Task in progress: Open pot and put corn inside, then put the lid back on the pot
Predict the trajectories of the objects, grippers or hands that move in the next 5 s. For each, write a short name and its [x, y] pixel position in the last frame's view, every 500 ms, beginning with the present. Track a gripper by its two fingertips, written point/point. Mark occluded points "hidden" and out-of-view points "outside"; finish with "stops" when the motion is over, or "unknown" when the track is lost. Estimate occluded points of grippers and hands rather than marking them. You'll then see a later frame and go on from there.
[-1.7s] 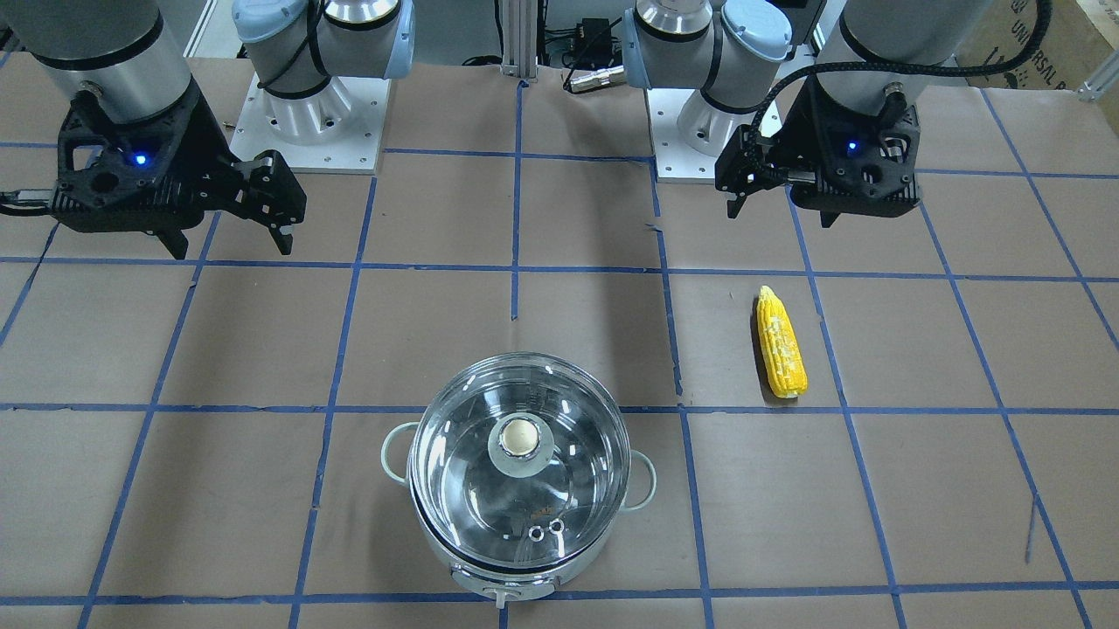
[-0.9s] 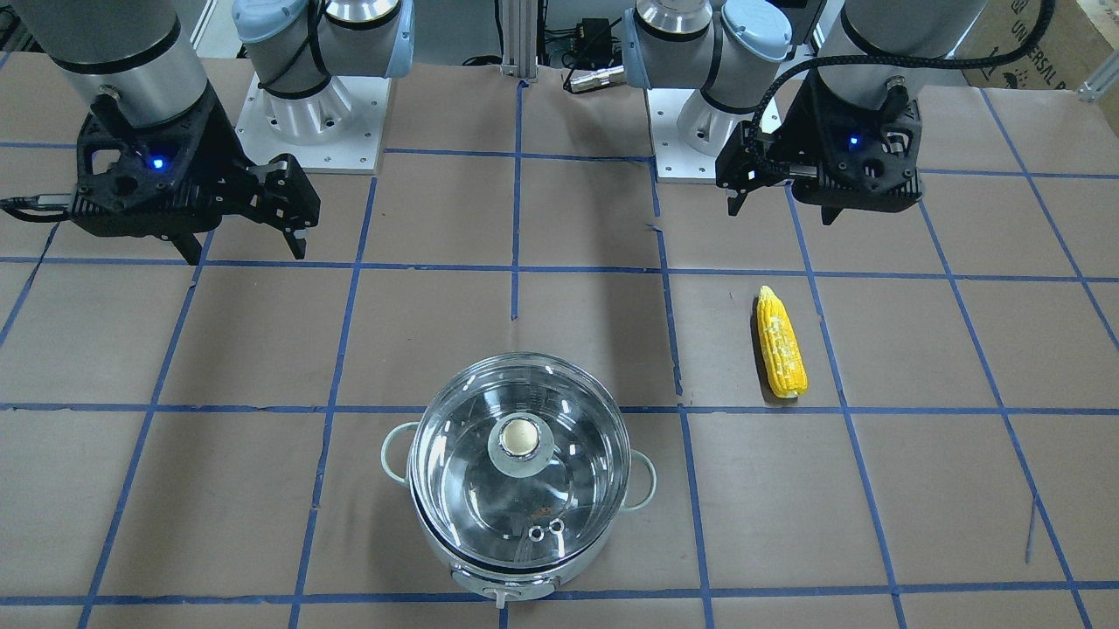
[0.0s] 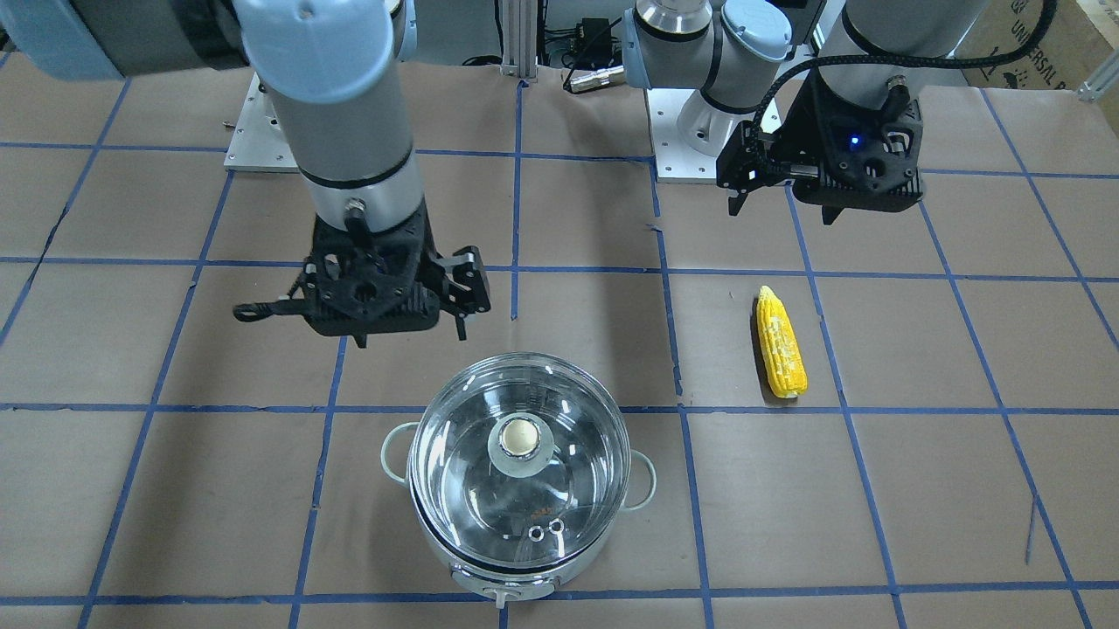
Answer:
robot's right gripper: [462, 338]/[372, 344] [541, 395]/[458, 405] [553, 405]/[473, 416] [553, 413]/[476, 423] [549, 417]/[486, 426] [531, 423]/[506, 427] [523, 425]/[516, 426] [562, 431]/[496, 442] [567, 440]/[486, 453] [555, 449]/[474, 461] [550, 454]/[476, 465]

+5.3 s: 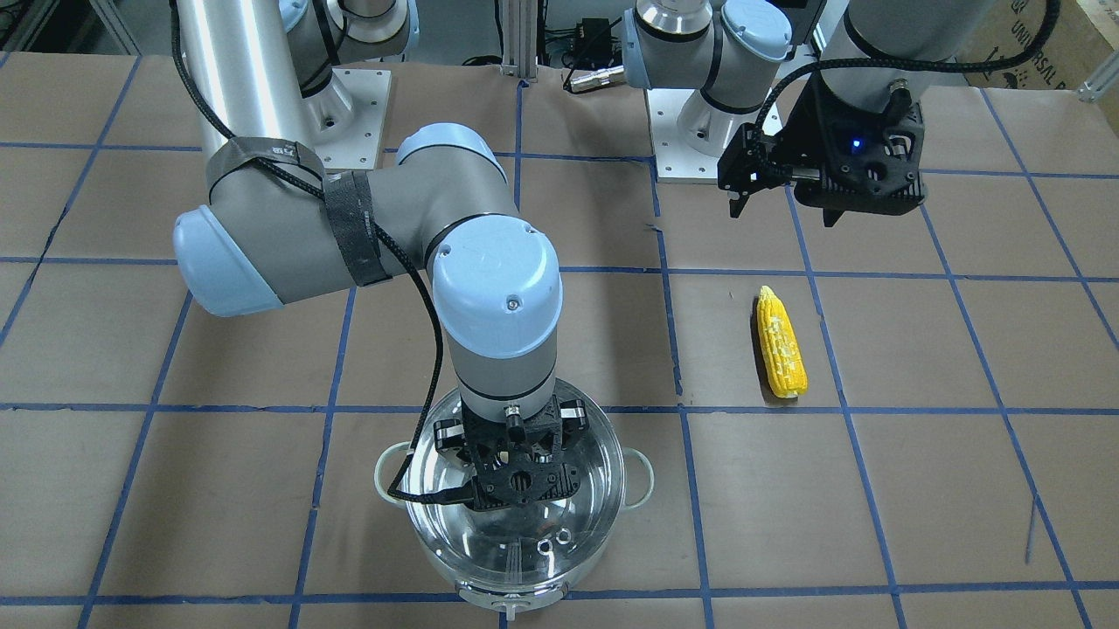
glass pot lid: [514, 477] [445, 487] [375, 498] [308, 508] [254, 517] [200, 525] [172, 534] [166, 542] stops
yellow corn cob: [780, 342] [780, 342] [780, 342] [780, 342] [780, 342] [780, 342] [781, 345] [783, 350] [785, 354] [709, 383] [631, 426]
robot's left gripper: [821, 221]/[736, 213] [822, 221]/[737, 212] [823, 220]/[738, 212] [821, 221]/[737, 212] [840, 319]/[767, 308] [832, 363]/[769, 355] [811, 367]/[754, 359] [800, 369]/[769, 365] [800, 379]/[780, 377] [736, 409]/[718, 409] [569, 460]/[549, 461]
robot's right gripper: [538, 459]/[489, 466] [531, 461]/[487, 468] [482, 459]/[432, 469] [309, 498]/[251, 506] [192, 524]/[133, 529] [174, 533]/[116, 536] [175, 537]/[117, 539] [165, 550]/[106, 553] stops

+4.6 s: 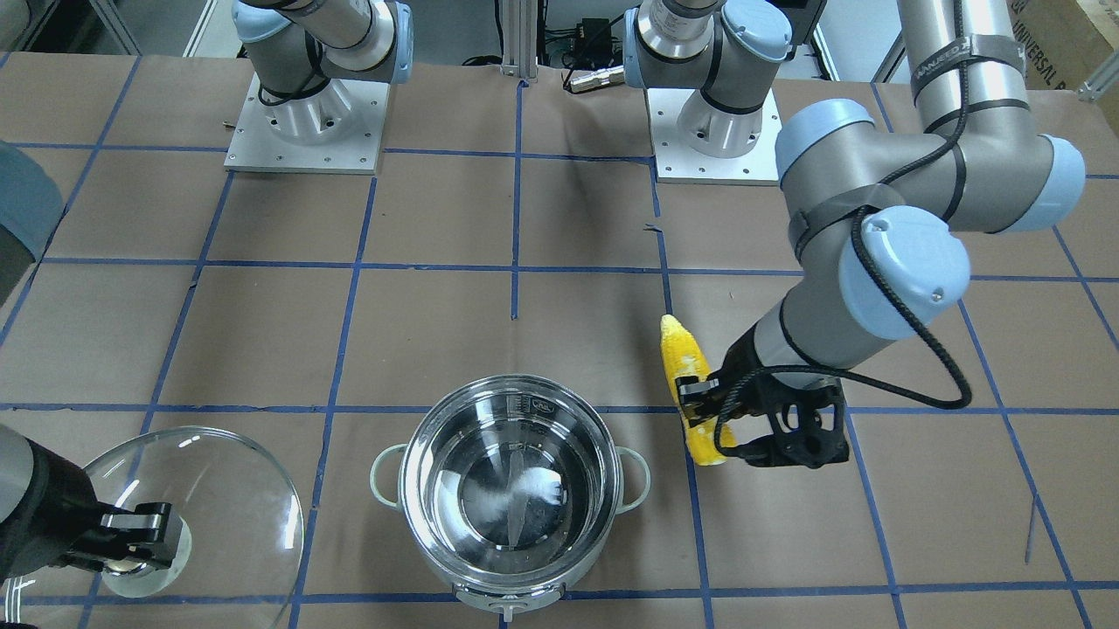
glass pot lid: [161, 550] [163, 550] [165, 549] [194, 544] [235, 538] [296, 526] [389, 504] [482, 481] [506, 473] stops
yellow corn cob: [692, 390] [615, 435] [537, 481] [514, 495] stops
robot's left gripper: [708, 420]/[689, 421] [544, 466]/[523, 468] [528, 494]/[507, 495] [541, 499]/[492, 500] [597, 484]/[512, 481] [749, 389]/[659, 382] [840, 255]/[751, 252] [843, 235]/[753, 232] [833, 240]/[747, 236] stops
robot's right gripper: [163, 556]/[104, 559] [162, 555]/[102, 558] [164, 554]/[104, 557] [174, 552]/[113, 555] [200, 549]/[141, 551] [301, 533]/[245, 534] [410, 515]/[357, 515] [510, 472]/[462, 473] [530, 448]/[485, 449] [534, 452]/[489, 452] [536, 457]/[491, 456]

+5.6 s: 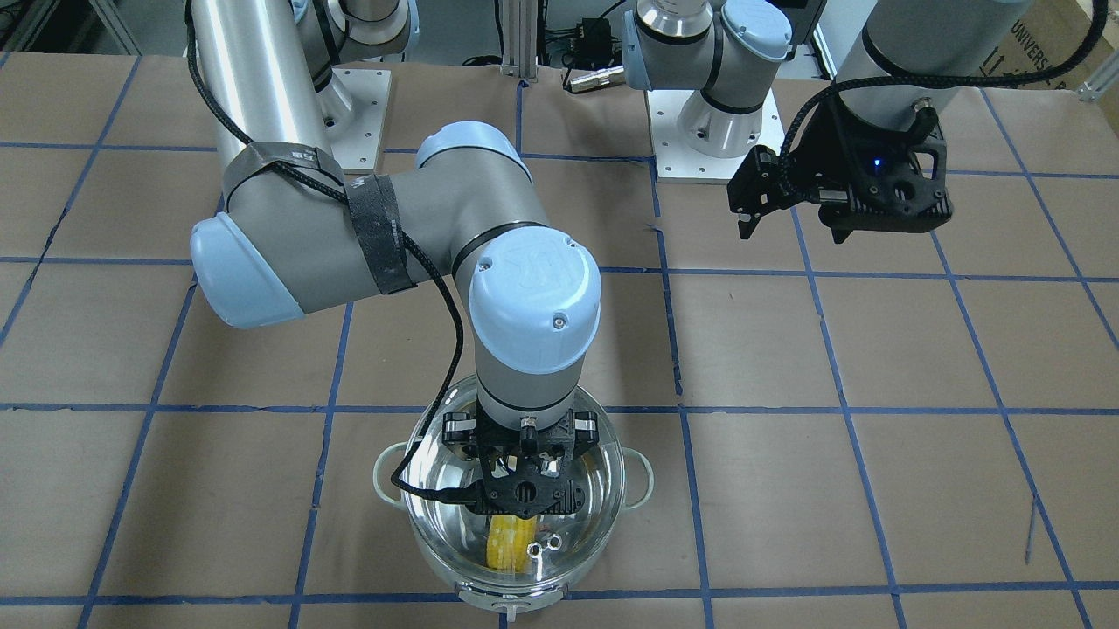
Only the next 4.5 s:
robot's right gripper: [537, 461]/[493, 461] [538, 461]/[491, 461] [523, 463]/[434, 464] [404, 462]/[300, 469] [294, 369]/[191, 376] [331, 255]/[233, 263] [328, 236]/[231, 241] [323, 251]/[225, 255] [322, 256]/[223, 259] [316, 257]/[216, 260]

